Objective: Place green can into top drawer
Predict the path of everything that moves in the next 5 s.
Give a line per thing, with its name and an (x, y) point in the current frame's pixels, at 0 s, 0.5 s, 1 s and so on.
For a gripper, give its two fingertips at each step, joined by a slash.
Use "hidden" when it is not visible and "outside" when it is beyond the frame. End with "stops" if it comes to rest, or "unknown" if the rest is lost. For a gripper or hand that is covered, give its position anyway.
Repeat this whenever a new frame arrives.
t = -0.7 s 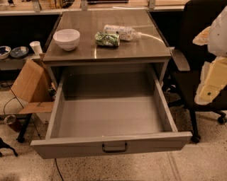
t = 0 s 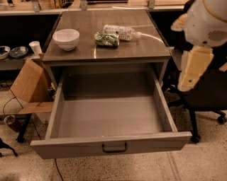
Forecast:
robot gripper: (172, 28)/(183, 89) (139, 8)/(155, 63) (122, 1)/(143, 52) (108, 2)/(136, 49) (84, 7)/(126, 47) (79, 22)/(122, 48) (80, 29)/(123, 49) (83, 32)/(125, 49) (83, 31)/(124, 46) (81, 28)/(121, 41) (79, 30)/(118, 42)

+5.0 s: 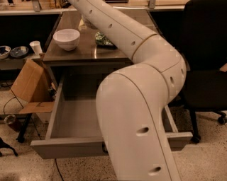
green can: (107, 40) (107, 40) (107, 40) (108, 39) (112, 38) (117, 35) (122, 33) (128, 38) (134, 50) (135, 68) (132, 84)
robot gripper: (79, 30)/(118, 42) (84, 32)/(122, 44) (89, 35)/(122, 44) (94, 37)/(122, 43) (99, 36)/(126, 42) (103, 32)/(131, 40) (107, 28)/(136, 37) (113, 33)/(144, 42) (118, 46)/(151, 55) (120, 64)/(152, 74) (117, 81)/(147, 89)

